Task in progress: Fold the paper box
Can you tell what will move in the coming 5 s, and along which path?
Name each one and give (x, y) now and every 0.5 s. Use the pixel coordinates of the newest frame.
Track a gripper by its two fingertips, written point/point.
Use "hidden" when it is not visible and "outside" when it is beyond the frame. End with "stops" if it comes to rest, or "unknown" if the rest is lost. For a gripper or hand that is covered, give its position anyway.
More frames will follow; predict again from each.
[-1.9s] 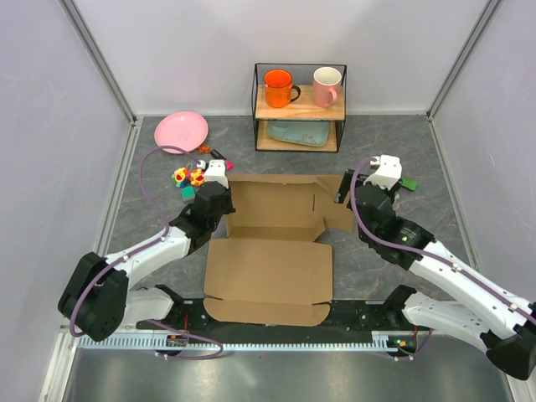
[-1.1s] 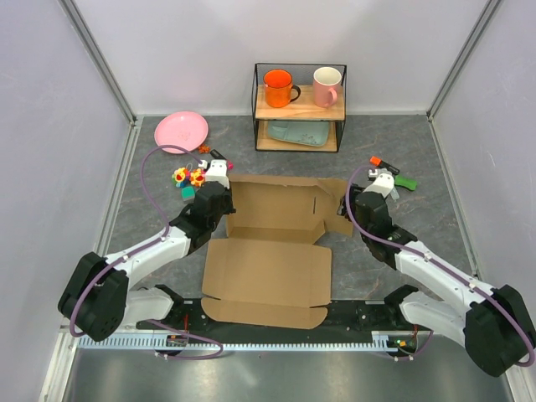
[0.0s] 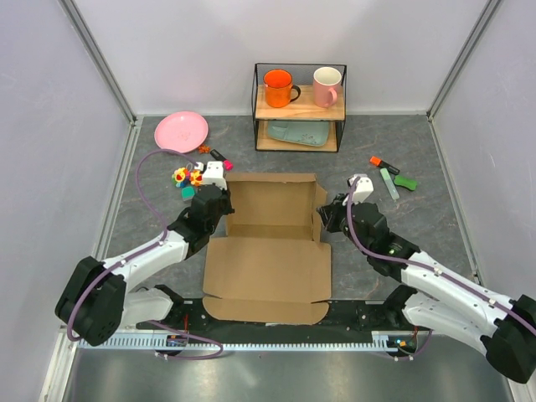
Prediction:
robot's right gripper: (318, 208)/(318, 208) (300, 219)/(315, 214) (312, 210)/(334, 202) (355, 185)/(382, 190) (362, 188)/(379, 198) (332, 201)/(348, 203) (311, 217)/(329, 213) (305, 206)/(325, 202) (315, 200)/(320, 199) (321, 194)/(321, 194) (319, 206)/(327, 205)

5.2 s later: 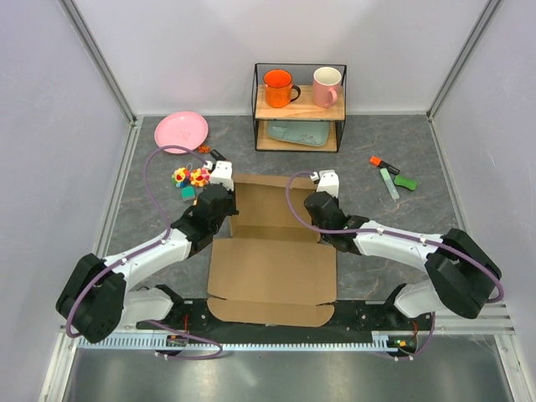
brown cardboard box: (273, 250) (282, 254) (280, 240) (281, 238) (282, 238) (283, 239) (283, 239) (283, 239) (283, 239) (297, 245) (299, 248)
robot's left gripper: (233, 192)/(233, 192) (237, 196)/(238, 196) (238, 177)/(239, 177) (243, 187)/(243, 187) (243, 183)/(243, 183) (243, 182)/(243, 182) (243, 183)/(243, 183) (243, 183)/(243, 183) (236, 186)/(254, 192) (249, 194)/(265, 208) (244, 187)/(262, 198)
robot's right gripper: (320, 207)/(320, 207) (326, 210)/(326, 210) (325, 192)/(325, 192) (327, 198)/(328, 198) (324, 208)/(348, 208) (320, 202)/(346, 200) (332, 173)/(352, 180) (321, 185)/(335, 190) (323, 184)/(336, 188) stops

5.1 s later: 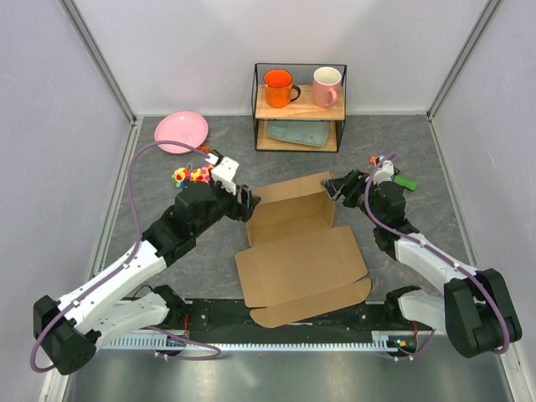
brown cardboard box: (299, 249) (300, 249) (301, 249) (301, 249) (301, 250) (304, 249) (306, 248) (308, 247) stops
robot's left gripper: (240, 186)/(259, 196) (234, 202)/(252, 198) (246, 205)/(252, 203) (248, 210)/(252, 208) (250, 212)/(254, 210) (256, 211)/(259, 209) (254, 210)/(258, 208) (257, 207)/(261, 206) (259, 206)/(263, 205) (264, 205)/(267, 204) (252, 204)/(263, 200)
robot's right gripper: (324, 182)/(338, 185) (326, 184)/(340, 187) (327, 187)/(340, 190) (329, 192)/(340, 194) (330, 197)/(338, 201) (334, 193)/(344, 200) (335, 190)/(353, 201) (339, 181)/(359, 190) (341, 184)/(347, 189) (349, 188)/(356, 194) (353, 184)/(371, 195)

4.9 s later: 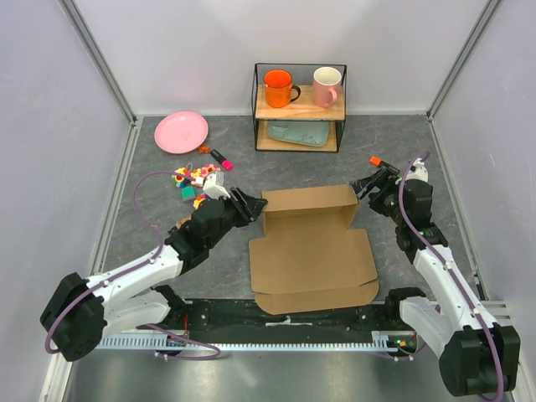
brown cardboard box: (312, 249) (302, 245) (301, 245) (301, 245) (301, 245) (301, 245) (301, 245) (301, 245) (283, 210) (268, 156) (277, 139)
robot's left gripper: (255, 204)/(265, 201) (233, 191)/(252, 187) (209, 197)/(230, 193) (187, 219)/(209, 213) (186, 223)/(210, 215) (193, 226)/(216, 218) (195, 228)/(217, 220) (193, 230)/(215, 221) (174, 208)/(198, 199) (155, 171)/(183, 162) (174, 189)/(200, 182)
robot's right gripper: (353, 182)/(369, 193) (355, 151)/(376, 163) (298, 194)/(328, 180) (307, 195)/(334, 178) (304, 193)/(329, 176) (305, 225)/(318, 207) (298, 213)/(305, 200) (297, 196)/(297, 195) (304, 176)/(304, 176) (365, 127)/(365, 127) (337, 190)/(337, 190)

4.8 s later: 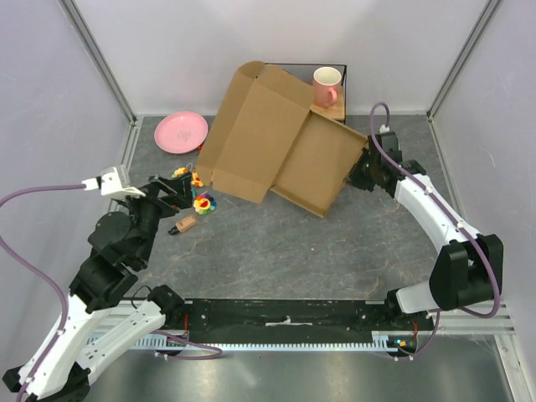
brown cardboard box: (280, 141) (273, 137) (266, 169) (259, 194) (253, 197) (253, 197) (253, 196) (269, 186) (287, 175) stops
robot's left gripper: (162, 179)/(189, 171) (199, 204)/(222, 201) (225, 214)/(245, 216) (227, 218)/(249, 218) (219, 201)/(242, 201) (220, 226)/(240, 224) (223, 239)/(243, 236) (227, 244)/(247, 240) (234, 225)/(255, 222) (244, 207)/(256, 206) (246, 211)/(246, 211)
robot's right gripper: (346, 180)/(346, 180) (321, 206)/(321, 206) (311, 237)/(311, 237) (293, 243)/(303, 256) (290, 200)/(319, 203) (304, 192)/(329, 185) (309, 206)/(321, 202) (324, 212)/(324, 212) (328, 216)/(328, 216) (327, 218)/(327, 218) (327, 226)/(335, 226)

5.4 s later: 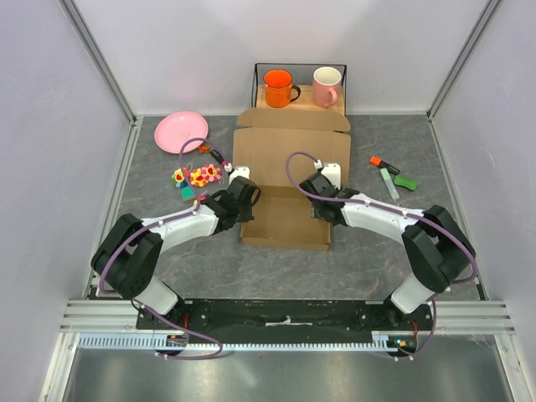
pale green highlighter: (389, 184) (389, 184) (389, 184) (389, 184) (389, 184) (389, 184) (389, 184) (389, 184) (388, 184) (376, 188) (307, 201)
robot's left gripper: (246, 211)/(246, 211) (245, 213)/(245, 213) (246, 215)/(246, 215) (246, 215)/(246, 215) (239, 213)/(251, 212) (226, 201)/(248, 200) (217, 209)/(238, 207) (221, 215)/(241, 213) (224, 216)/(244, 215) (221, 216)/(240, 215) (211, 216)/(231, 214)
robot's right gripper: (322, 210)/(334, 210) (330, 209)/(330, 209) (329, 217)/(340, 217) (332, 226)/(332, 226) (323, 221)/(344, 222) (342, 182)/(370, 186) (390, 178)/(410, 187) (383, 182)/(403, 188) (386, 183)/(392, 185) (393, 178)/(393, 178) (301, 213)/(301, 213)

